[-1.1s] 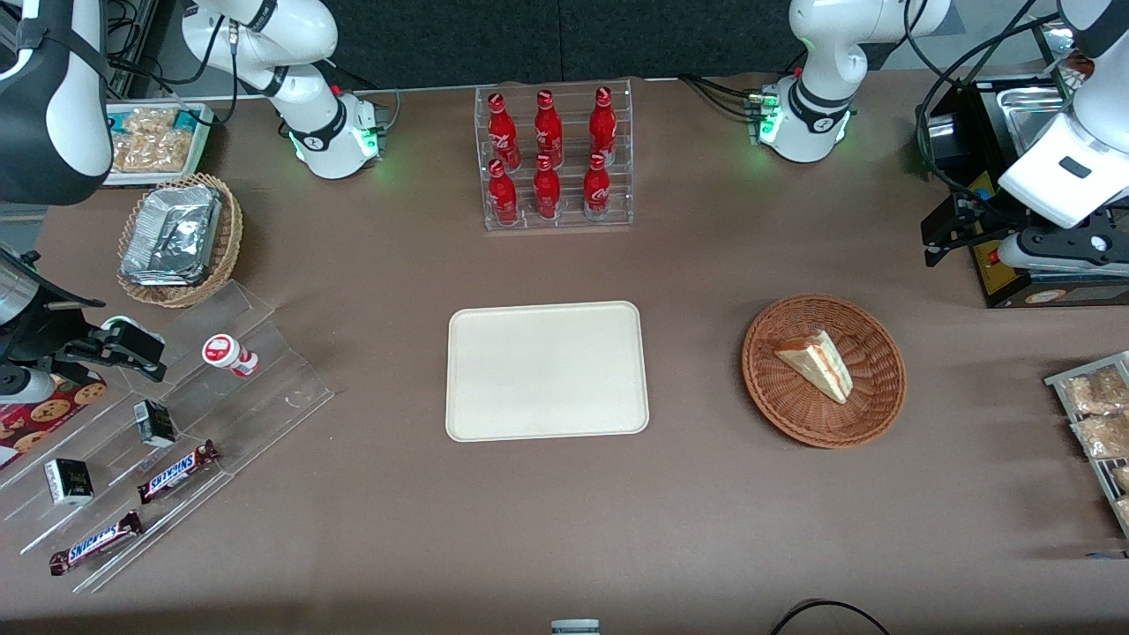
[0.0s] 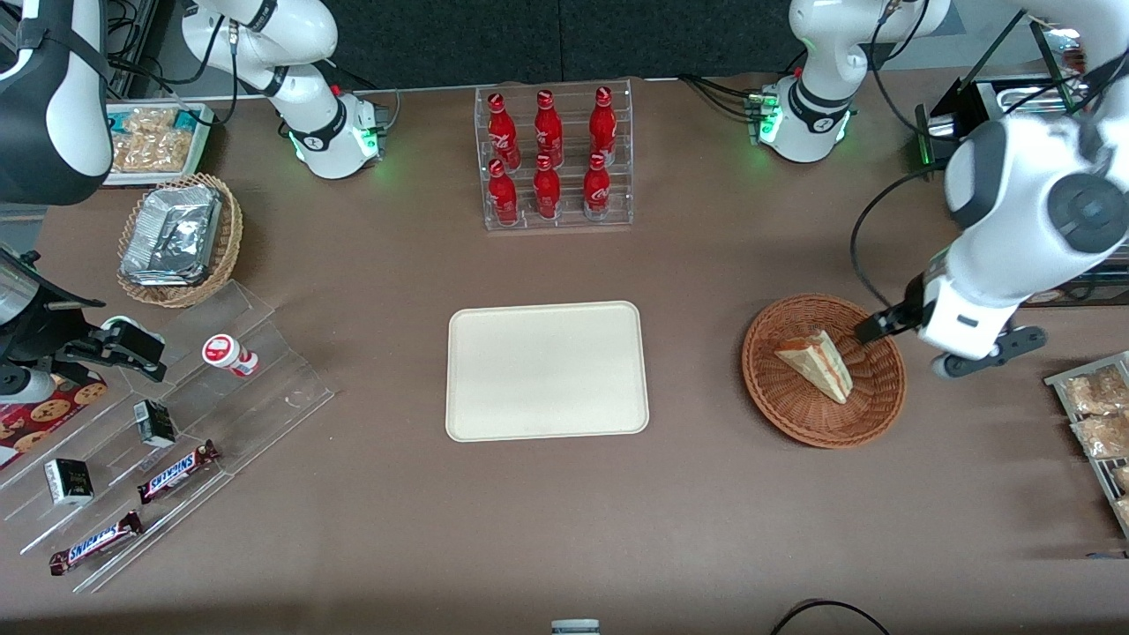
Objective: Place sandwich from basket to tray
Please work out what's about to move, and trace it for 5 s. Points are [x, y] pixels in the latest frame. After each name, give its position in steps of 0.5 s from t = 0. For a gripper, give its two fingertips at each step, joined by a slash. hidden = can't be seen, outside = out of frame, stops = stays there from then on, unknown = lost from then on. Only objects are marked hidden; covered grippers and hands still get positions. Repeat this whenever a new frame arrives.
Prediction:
triangular sandwich: [817, 363] [817, 363] [817, 363] [785, 360] [727, 354] [669, 349] [614, 357] [561, 368] [553, 369] [551, 367] hidden
gripper: [863, 340]/[915, 318] [827, 377]/[859, 342] [810, 378]/[834, 343] [816, 373]/[826, 359] [788, 358]/[796, 351] [665, 328]/[674, 325] [580, 339]/[589, 340] [547, 357]/[555, 357] [552, 359]/[560, 358] [546, 364]/[559, 362] [537, 379]/[583, 370]

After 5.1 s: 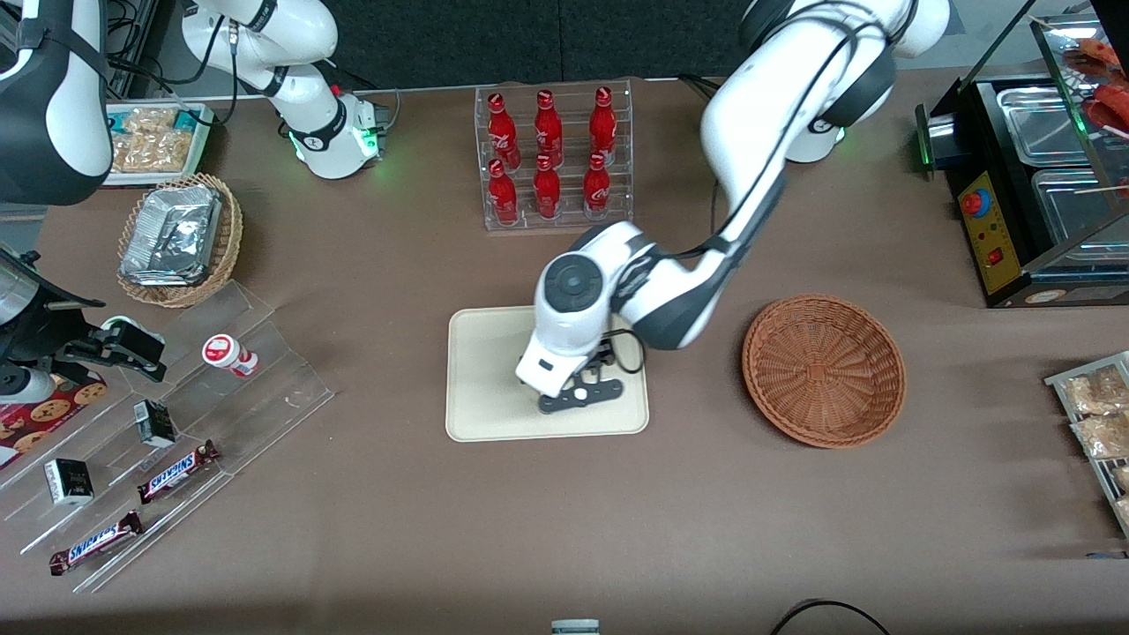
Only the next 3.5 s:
gripper: [542, 381]/[592, 370] [638, 356]/[697, 347] [772, 325]/[830, 323] [874, 275]/[939, 277] [900, 257]/[973, 258] [908, 254]/[983, 256] [914, 244]/[993, 247] [928, 248]/[1008, 249]

